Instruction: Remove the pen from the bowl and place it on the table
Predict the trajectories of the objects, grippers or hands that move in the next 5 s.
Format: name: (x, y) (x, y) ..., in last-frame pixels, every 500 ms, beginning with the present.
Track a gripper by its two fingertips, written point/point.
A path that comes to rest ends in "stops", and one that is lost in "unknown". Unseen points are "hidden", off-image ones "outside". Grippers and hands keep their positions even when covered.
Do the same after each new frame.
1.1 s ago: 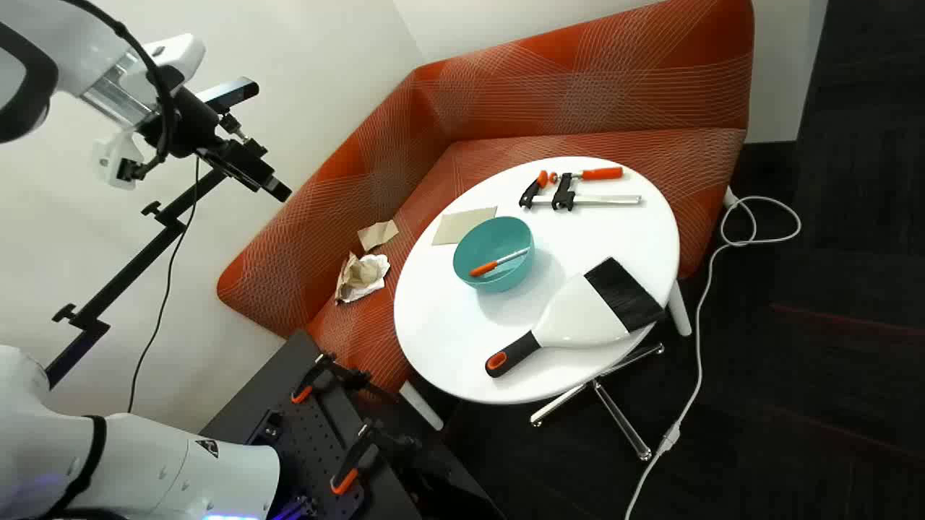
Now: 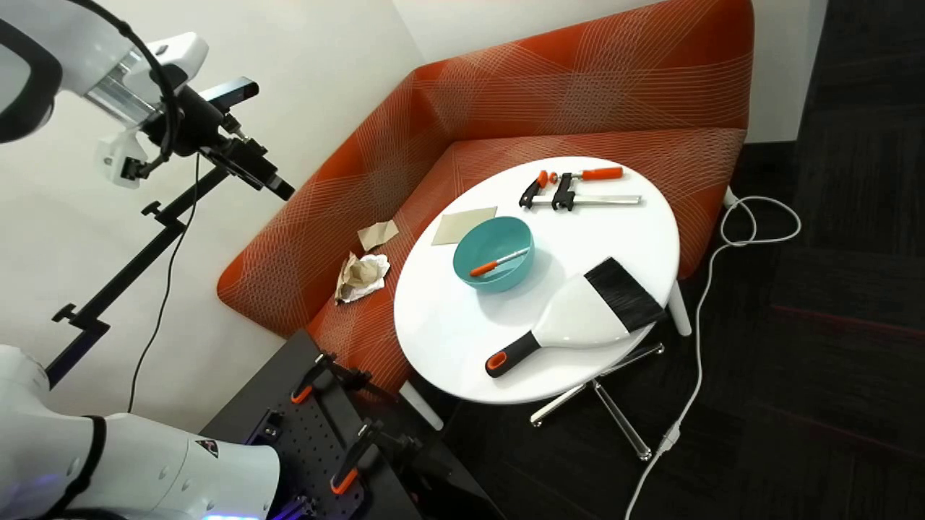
pen with orange cap: (500, 263) (500, 263) (500, 263) (500, 263) (500, 263) (496, 258) (486, 244) (475, 230) (441, 231) (397, 243) (393, 257)
gripper: (291, 193)/(265, 185) (361, 173)/(336, 159) (444, 194)/(421, 175) (486, 234)/(468, 210) (508, 260)/(494, 233) (516, 270)/(507, 247) (516, 264)/(513, 258) (500, 239)/(498, 235) (448, 214)/(446, 210) (403, 236)/(401, 234) (409, 253)/(406, 251)

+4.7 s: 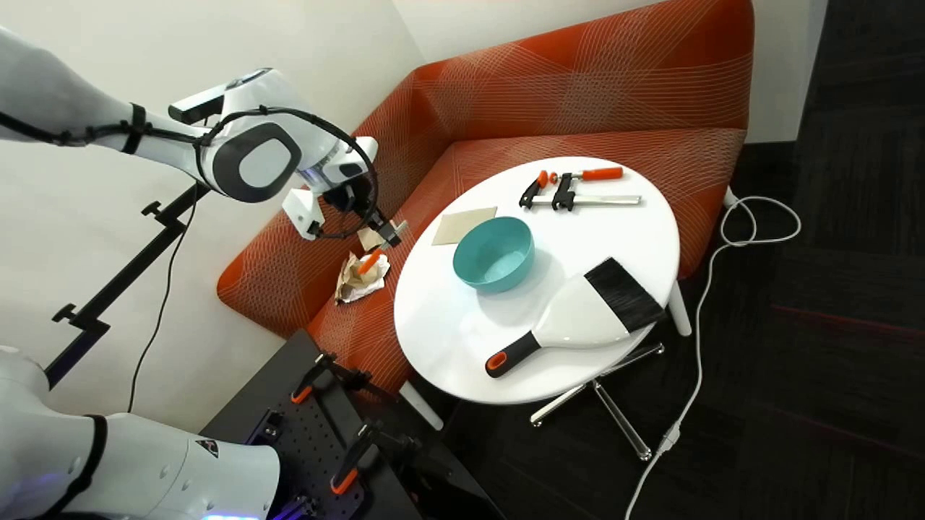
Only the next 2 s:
pen with orange cap: (383, 247) (397, 263) (412, 278) (424, 287) (429, 290)
gripper: (398, 243)/(395, 241) (418, 262)/(415, 261) (428, 279)/(425, 277) (436, 277)/(429, 275) (438, 258)/(418, 252)

